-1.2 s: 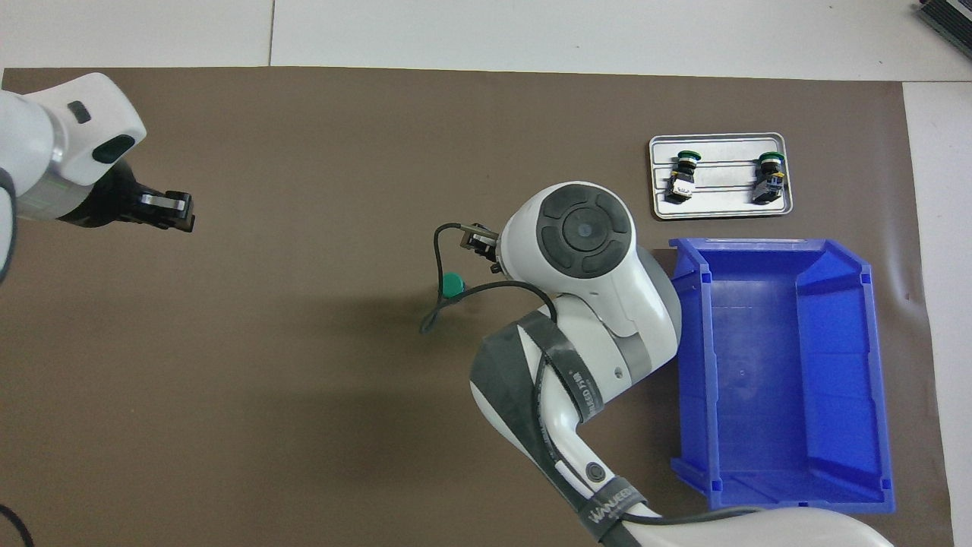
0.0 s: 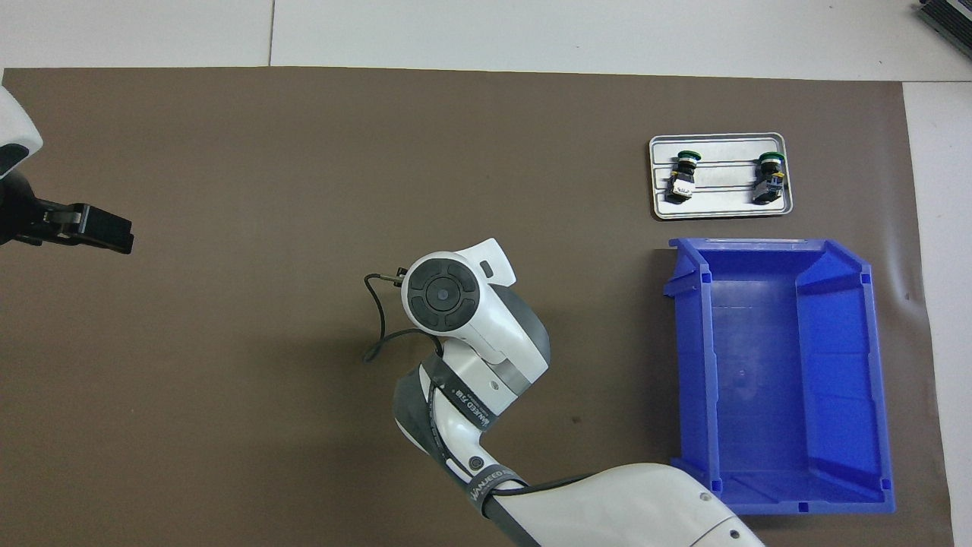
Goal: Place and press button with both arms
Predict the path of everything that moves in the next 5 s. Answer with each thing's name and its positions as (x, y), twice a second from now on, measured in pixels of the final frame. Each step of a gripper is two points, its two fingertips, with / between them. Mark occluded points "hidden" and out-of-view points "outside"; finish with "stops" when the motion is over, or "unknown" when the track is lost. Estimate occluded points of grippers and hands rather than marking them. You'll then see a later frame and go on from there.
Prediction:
green push button: hidden hidden hidden hidden (793, 267) (776, 288) (761, 302) stops
robot's right gripper: (473, 296)/(422, 281) (465, 288)/(442, 281) (505, 245)/(481, 236) (704, 205)/(673, 202) (818, 248)/(788, 248) (778, 294)/(752, 294) (762, 307)/(737, 306) (791, 289)/(735, 288) (880, 254)/(806, 252) outside/(890, 245) (958, 254)/(873, 248)

